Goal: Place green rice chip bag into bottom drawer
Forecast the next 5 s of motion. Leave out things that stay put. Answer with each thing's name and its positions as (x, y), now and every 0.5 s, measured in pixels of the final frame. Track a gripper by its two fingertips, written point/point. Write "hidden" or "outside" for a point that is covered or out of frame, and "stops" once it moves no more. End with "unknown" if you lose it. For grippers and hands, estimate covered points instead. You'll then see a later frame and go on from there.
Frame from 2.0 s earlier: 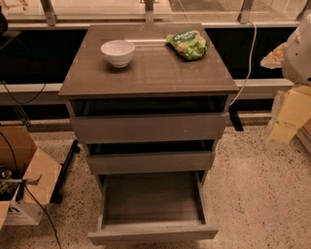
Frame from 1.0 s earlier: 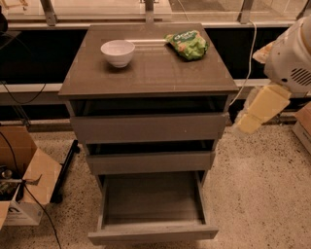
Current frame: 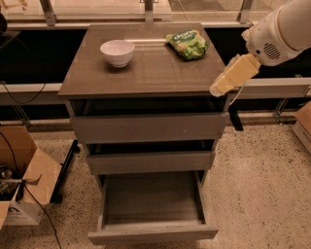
robot gripper with yellow fingers: (214, 93)/(217, 82) (205, 94)/(209, 83) (189, 90)/(193, 80) (180, 83)/(184, 75) (183, 80)/(187, 73) (187, 76)/(190, 70) (189, 70)/(191, 65) (181, 65)/(183, 60) (174, 55)/(178, 50) (175, 50)/(180, 44) (177, 47)/(182, 42)

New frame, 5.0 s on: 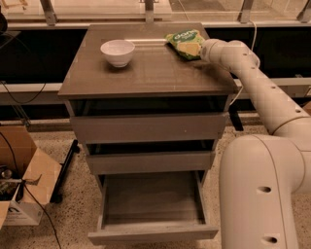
green rice chip bag: (188, 44) (187, 42) (192, 40) (200, 43) (207, 55) (211, 63) (213, 65) (222, 80) (227, 98) (231, 118) (226, 137)
robot gripper with yellow fingers: (177, 47)/(182, 42) (180, 44)/(182, 42) (188, 44)/(190, 41) (198, 46)/(199, 43) (204, 55)/(206, 52) (210, 62)/(211, 59) (211, 64)/(212, 61) (220, 79)/(221, 76) (225, 97)/(226, 93) (229, 116)/(229, 112) (224, 135)/(224, 130)

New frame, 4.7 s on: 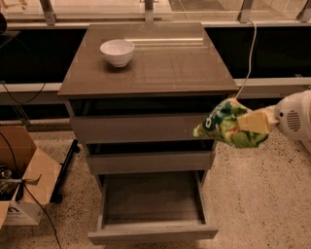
green rice chip bag: (232, 124) (223, 144) (213, 163) (209, 168) (205, 173) (197, 186) (190, 199) (182, 211) (177, 214) (173, 216) (174, 216)
robot gripper with yellow fingers: (230, 123)/(230, 118) (220, 142)/(220, 137) (211, 160)/(210, 156) (207, 165)/(206, 161) (203, 170)/(202, 166) (196, 182)/(195, 179) (189, 195)/(188, 192) (183, 205)/(182, 202) (178, 208)/(178, 205) (176, 210)/(176, 207) (175, 210)/(180, 209)

